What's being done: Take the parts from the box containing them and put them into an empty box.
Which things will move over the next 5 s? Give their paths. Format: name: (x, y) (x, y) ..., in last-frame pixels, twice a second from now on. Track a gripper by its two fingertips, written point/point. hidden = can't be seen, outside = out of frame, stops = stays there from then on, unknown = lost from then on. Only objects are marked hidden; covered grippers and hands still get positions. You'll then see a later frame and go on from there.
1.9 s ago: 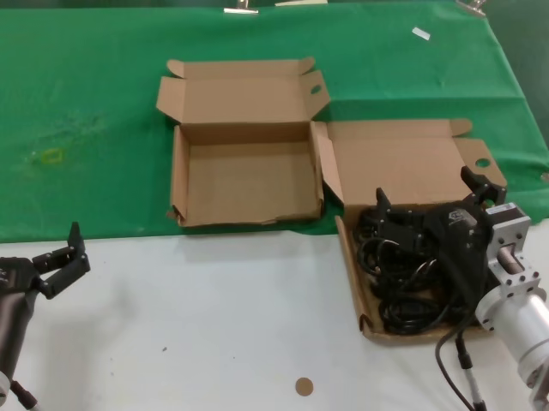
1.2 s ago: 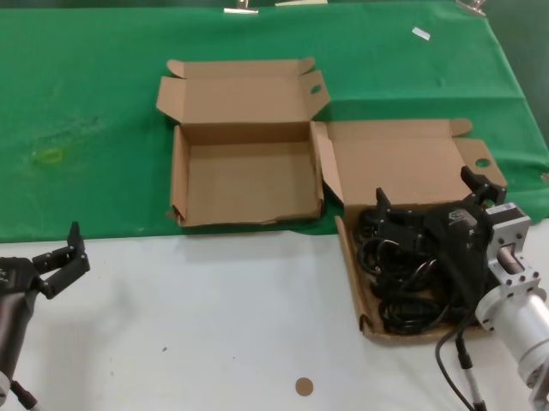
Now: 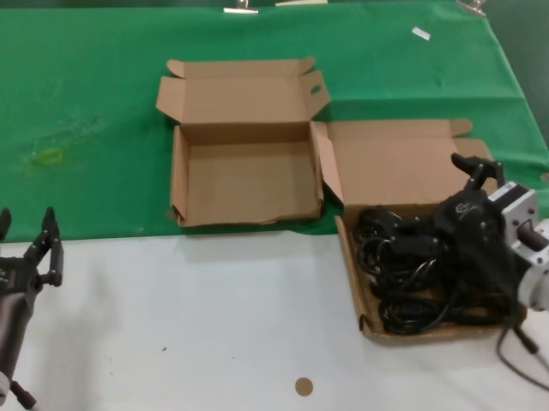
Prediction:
black bundled power cord: (419, 256) (419, 256) (419, 256) (419, 256) (419, 256) (419, 255) (418, 243) (390, 206) (332, 167) (270, 146) (243, 143)
robot's left gripper: (10, 217)/(54, 214) (24, 214)/(42, 212) (30, 213)/(36, 212) stops
robot's right gripper: (384, 209)/(455, 159) (408, 261)/(444, 180) (447, 298)/(452, 210) (452, 298)/(447, 217) (446, 296)/(438, 230) (441, 272)/(437, 238) (437, 258)/(435, 241) (419, 220)/(417, 206) (346, 172)/(344, 158) (274, 150)/(272, 137) (246, 149)/(245, 136)

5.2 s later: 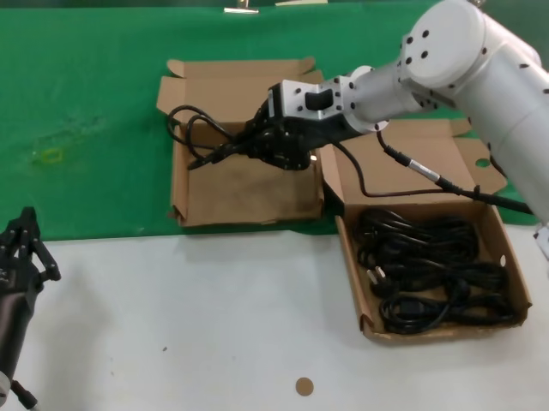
black bundled power cord: (239, 143) (233, 180) stops
robot's left gripper: (30, 213)/(36, 212) (30, 213)/(36, 212) (29, 213)/(37, 212) (23, 214)/(43, 212) (2, 219)/(61, 215) outside/(72, 220) outside/(77, 223) stops
robot's right gripper: (246, 150)/(244, 137) (255, 156)/(253, 134) (257, 166)/(254, 119) (236, 184)/(248, 116) (236, 189)/(271, 118) (264, 186)/(320, 128) (319, 187)/(389, 148) (380, 194)/(461, 172) stops

